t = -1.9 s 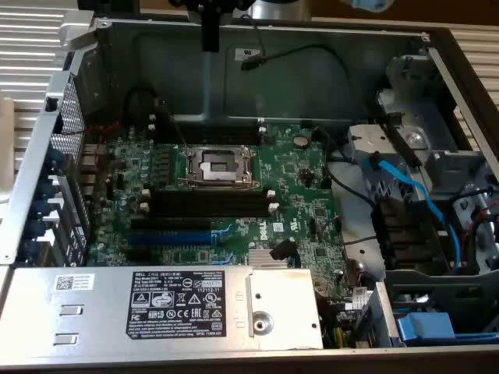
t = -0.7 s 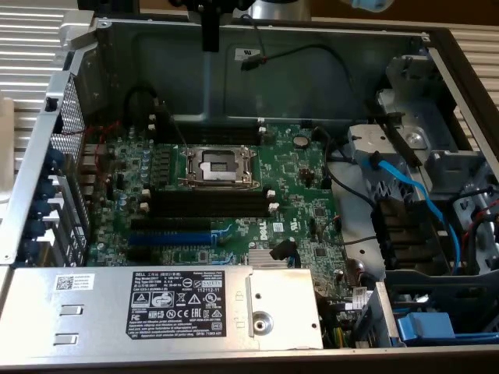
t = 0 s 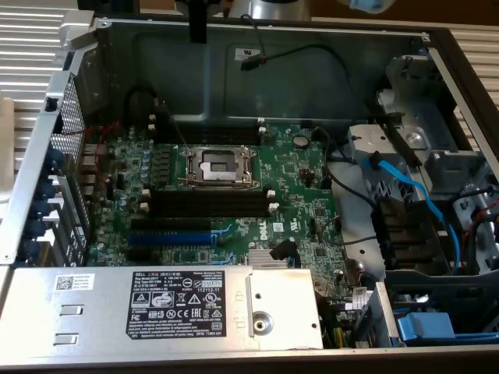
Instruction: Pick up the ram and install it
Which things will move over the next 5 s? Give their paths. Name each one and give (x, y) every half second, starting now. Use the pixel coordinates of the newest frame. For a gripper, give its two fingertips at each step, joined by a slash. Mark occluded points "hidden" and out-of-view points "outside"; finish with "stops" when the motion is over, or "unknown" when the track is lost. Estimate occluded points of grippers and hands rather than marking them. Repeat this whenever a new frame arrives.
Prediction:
gripper: (197, 43)/(196, 43) (170, 35)/(170, 35) (127, 34)/(126, 34) (83, 33)/(83, 33) (73, 33)/(73, 33) (54, 32)/(54, 32) (26, 31)/(26, 31) outside outside outside outside

